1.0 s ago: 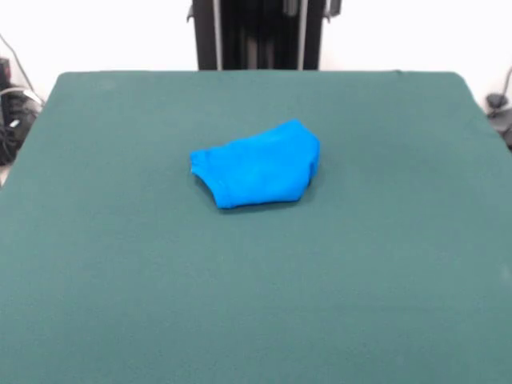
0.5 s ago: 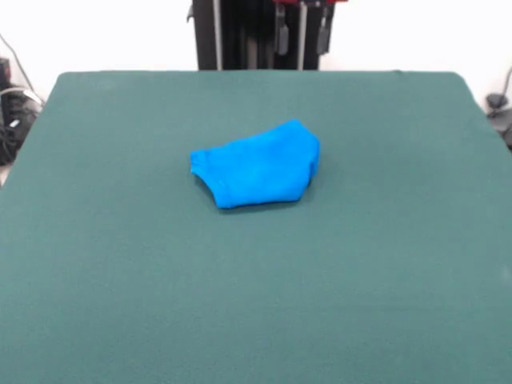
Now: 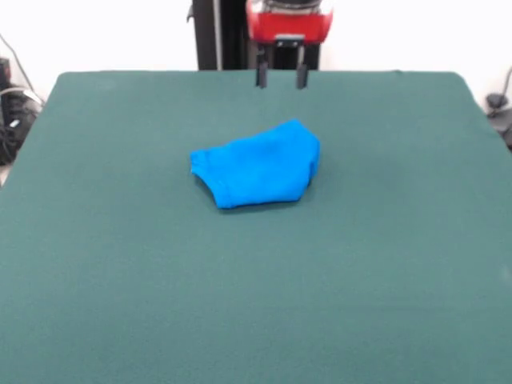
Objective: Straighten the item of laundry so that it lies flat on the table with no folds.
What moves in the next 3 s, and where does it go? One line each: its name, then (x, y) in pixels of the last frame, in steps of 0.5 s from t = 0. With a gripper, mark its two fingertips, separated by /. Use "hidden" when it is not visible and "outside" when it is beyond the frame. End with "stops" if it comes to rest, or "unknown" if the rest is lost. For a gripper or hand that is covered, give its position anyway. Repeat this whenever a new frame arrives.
gripper: (292, 93)/(263, 92) (265, 121)/(236, 120) (264, 145)/(234, 144) (271, 171)/(241, 171) (270, 180)/(239, 180) (259, 179)/(229, 180) (247, 178)/(217, 179)

